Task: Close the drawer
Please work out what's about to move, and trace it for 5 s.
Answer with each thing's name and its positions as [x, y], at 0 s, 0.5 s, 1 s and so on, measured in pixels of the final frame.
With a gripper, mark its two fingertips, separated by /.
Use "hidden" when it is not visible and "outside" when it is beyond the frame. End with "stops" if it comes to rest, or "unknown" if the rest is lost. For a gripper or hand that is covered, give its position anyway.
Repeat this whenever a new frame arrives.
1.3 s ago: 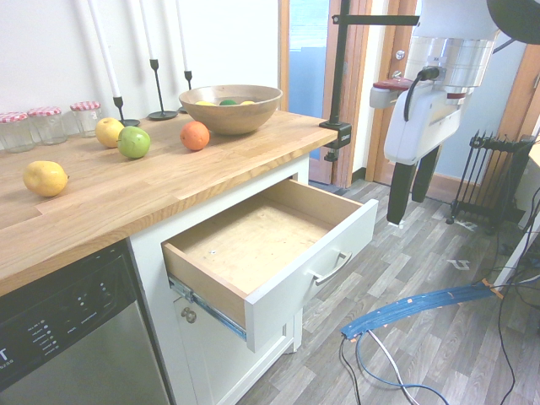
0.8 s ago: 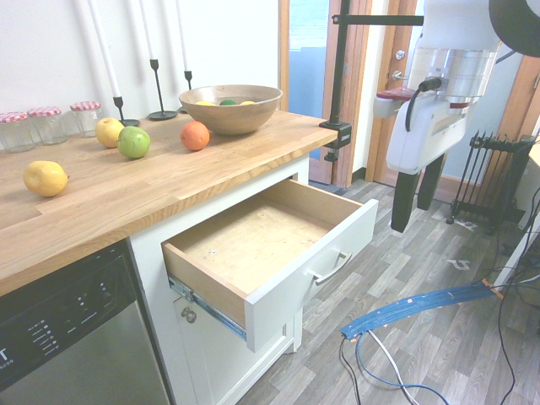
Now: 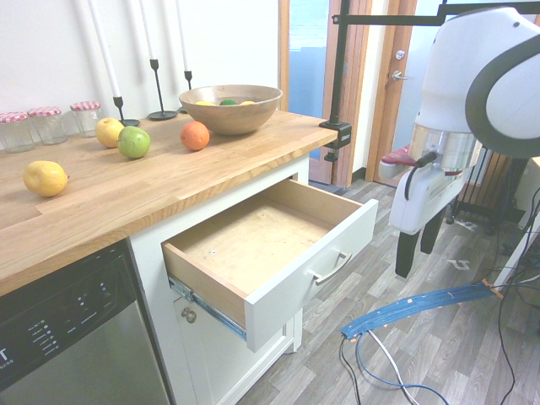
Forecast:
black two-finger gripper: [402, 275]/[426, 251] [394, 293]/[418, 270] [387, 310]/[411, 288] [377, 313]/[401, 290] [372, 309]/[393, 291] [368, 306]/[385, 291] [366, 302]/[378, 292] [369, 296]/[375, 292] [368, 289]/[372, 288] [360, 281]/[364, 279] [348, 268]/[351, 267]

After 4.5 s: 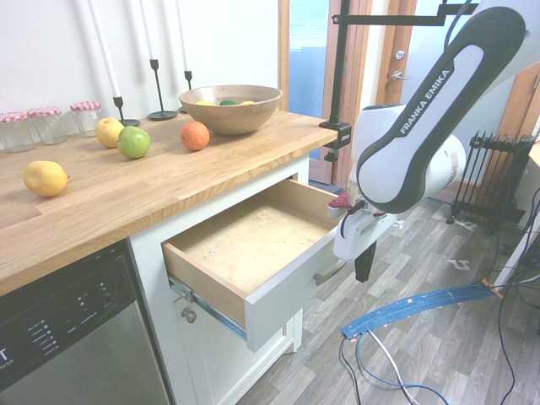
white wooden drawer: [270, 256] [269, 255] [262, 251] [255, 248] [249, 244] [243, 241] [237, 238] stops
black two-finger gripper: [360, 281]/[364, 279] [348, 268]/[351, 267] [336, 267]/[339, 265] [320, 265]/[323, 264] [309, 260]/[313, 259] [299, 254]/[302, 252] [289, 245]/[292, 243] [285, 242]/[288, 241] [283, 243]/[286, 241] [269, 247]/[273, 246] [273, 262]/[277, 261]

